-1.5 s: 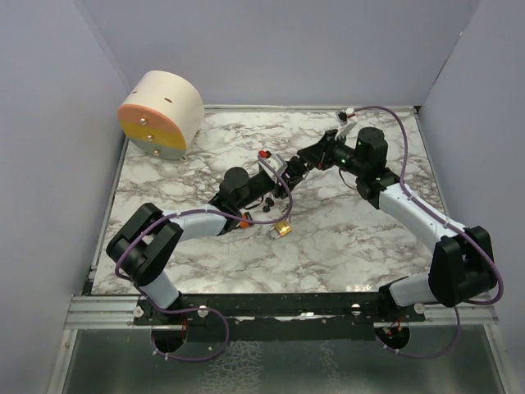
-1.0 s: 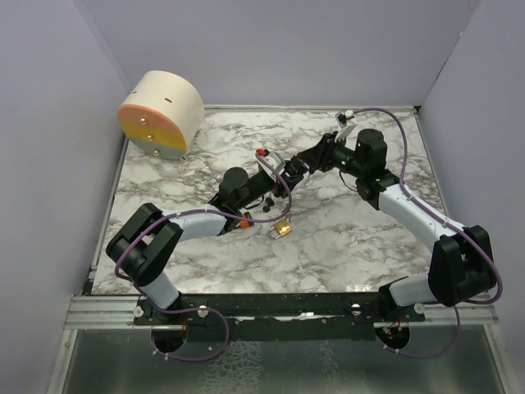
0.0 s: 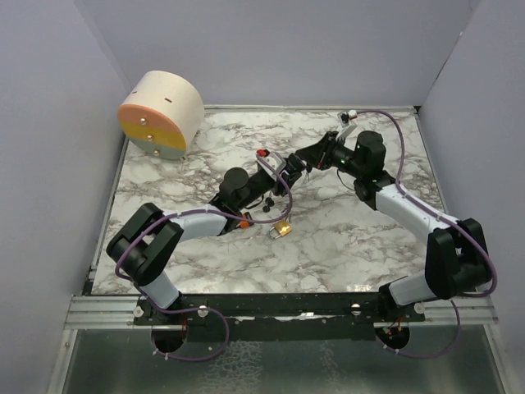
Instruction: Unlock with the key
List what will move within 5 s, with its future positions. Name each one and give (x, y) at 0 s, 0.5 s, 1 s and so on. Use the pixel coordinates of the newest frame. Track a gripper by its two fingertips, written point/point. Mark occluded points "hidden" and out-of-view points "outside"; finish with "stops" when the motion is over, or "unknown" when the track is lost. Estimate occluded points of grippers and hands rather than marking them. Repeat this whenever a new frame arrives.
black padlock: (294, 166) (293, 168) (292, 170) (291, 170) (292, 165) hidden (280, 144) (291, 151) (295, 153) (296, 154) (292, 146)
black-headed keys: (304, 163) (302, 163) (300, 163) (299, 163) (298, 157) hidden (281, 130) (292, 136) (295, 139) (297, 139) (293, 132)
robot's left gripper: (290, 159)/(301, 171) (286, 168)/(297, 178) (284, 169)/(296, 179) (284, 169)/(295, 179) (290, 163)/(302, 172) (267, 145)/(282, 150) (274, 143)/(288, 144) (285, 151)/(299, 152) (289, 153)/(303, 155) (291, 155)/(304, 156) (289, 150)/(302, 152)
robot's right gripper: (295, 154)/(297, 153) (291, 163)/(292, 163) (290, 164)/(291, 165) (290, 165)/(291, 165) (293, 151)/(299, 156) (323, 151)/(331, 157) (317, 167)/(328, 169) (298, 173)/(309, 173) stops

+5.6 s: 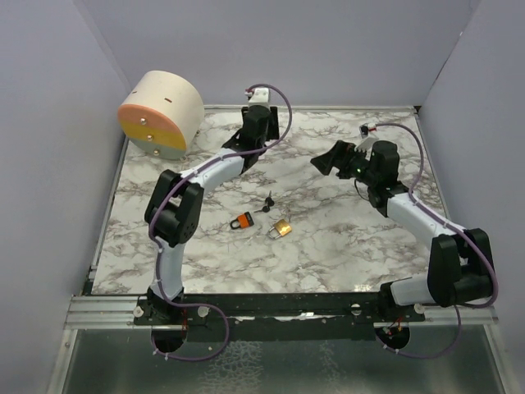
black-headed keys: (267, 204) (267, 204) (267, 204) (267, 204) (267, 204) (267, 204) (267, 204) (267, 204) (267, 204) (267, 204) (268, 190)
robot's left gripper: (258, 123)/(273, 123) (237, 138)/(251, 139) (231, 147)/(244, 149) (233, 152)/(247, 152) (227, 154)/(252, 153) (227, 153)/(254, 150) (215, 188)/(242, 184) (198, 192)/(226, 186) (198, 194)/(225, 188) (199, 194)/(227, 188) (219, 190)/(246, 190)
robot's right gripper: (312, 160)/(331, 162) (314, 158)/(334, 159) (314, 159)/(334, 159) (314, 159)/(334, 160) (313, 160)/(333, 160) (299, 174)/(318, 171) (256, 200)/(276, 192) (261, 201)/(270, 197) (263, 202)/(269, 200) (265, 201)/(267, 201) (266, 180)/(267, 180)

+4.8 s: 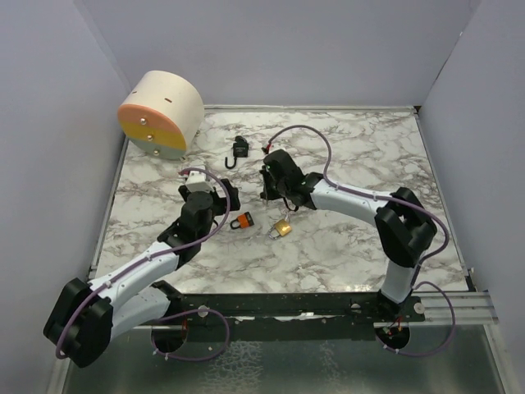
black-headed keys: (264, 195) (274, 181) (282, 172) (286, 170) (286, 167) (287, 166) (293, 169) (296, 169) (299, 173) (301, 175) (302, 180)
robot's left gripper: (209, 192)/(236, 189) (237, 186)/(259, 189) (272, 183)/(285, 192) (278, 177)/(290, 186) (283, 177)/(290, 181) (286, 179)/(286, 179) (291, 176)/(291, 176) (289, 175)/(289, 175) (295, 181)/(295, 181) stops
robot's right gripper: (264, 190)/(266, 189) (273, 170)/(274, 170) (284, 162)/(285, 162) (287, 162)/(289, 162) (288, 161)/(290, 161) (290, 161)/(291, 161) (312, 157)/(329, 157) (314, 165)/(327, 160) (305, 169)/(313, 162) (299, 169)/(305, 164) (298, 168)/(300, 166)

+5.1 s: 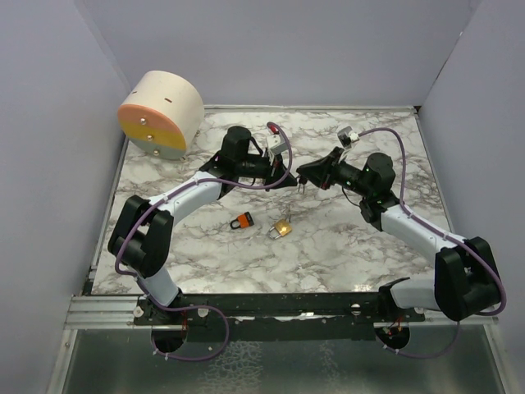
robot's left gripper: (297, 183)/(297, 183) (296, 181)/(296, 181) (280, 167)/(287, 176) (244, 185)/(267, 196) (231, 209)/(255, 217) (234, 215)/(257, 223) (239, 220)/(262, 228) (236, 220)/(259, 228) (233, 220)/(253, 226) (237, 218)/(252, 223) (241, 218)/(251, 221)

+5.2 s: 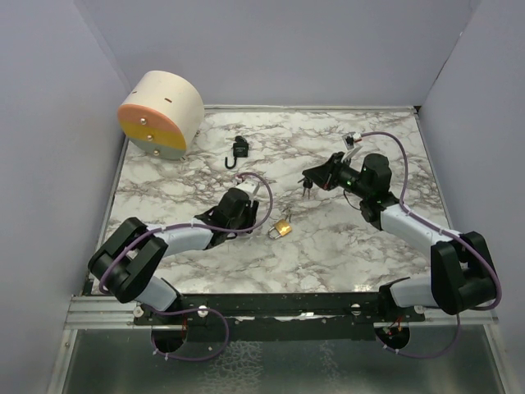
black-headed keys: (307, 185) (305, 187) (303, 189) (301, 189) (301, 187) (301, 186) (301, 183) (302, 176) (302, 173) (302, 169) (301, 167)
orange padlock: hidden hidden (276, 194) (283, 190) (283, 190) (284, 189) (285, 186) (288, 178) (289, 176) stops
robot's left gripper: (244, 216)/(254, 220) (267, 187)/(276, 194) (277, 186)/(284, 196) (284, 184)/(290, 195) (285, 184)/(291, 196) (286, 184)/(292, 195) (287, 181)/(293, 191) (292, 171)/(298, 182) (292, 168)/(298, 178) (291, 163)/(299, 174) (289, 168)/(297, 177)
robot's right gripper: (304, 171)/(306, 171) (302, 175)/(303, 174) (299, 175)/(301, 175) (296, 176)/(297, 176) (296, 175)/(297, 174) (295, 175)/(296, 175) (296, 172)/(297, 172) (296, 165)/(297, 165) (294, 163)/(295, 162) (294, 159)/(295, 158) (292, 162)/(293, 162)

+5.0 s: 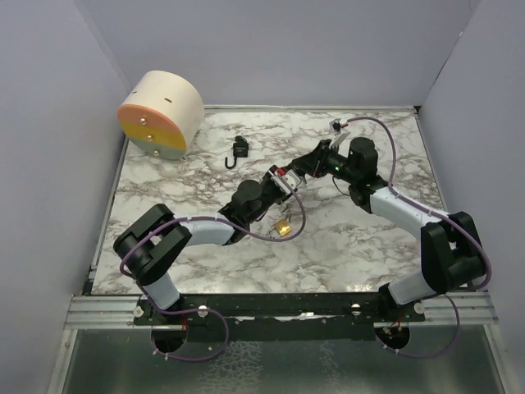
black-headed keys: (301, 167) (299, 166) (303, 161) (308, 156) hidden (309, 142) (316, 138) (328, 138) (334, 137) (324, 134) (294, 117)
orange padlock: (290, 174) (290, 173) hidden hidden hidden hidden (313, 152) (324, 153) (331, 153) (329, 154) hidden
robot's left gripper: (289, 168)/(297, 177) (285, 171)/(294, 179) (289, 168)/(298, 176) (290, 163)/(300, 170) (285, 150)/(296, 154) (298, 151)/(307, 153) (309, 149)/(319, 151) (325, 148)/(335, 151) (330, 148)/(340, 150) (316, 144)/(326, 146) (287, 130)/(298, 131)
robot's right gripper: (292, 162)/(293, 162) (289, 165)/(290, 165) (290, 162)/(294, 162) (316, 145)/(328, 148) (334, 152)/(349, 154) (322, 163)/(336, 164) (320, 165)/(333, 167) (318, 167)/(331, 170) (315, 168)/(327, 170) (315, 167)/(328, 171) (324, 163)/(338, 167)

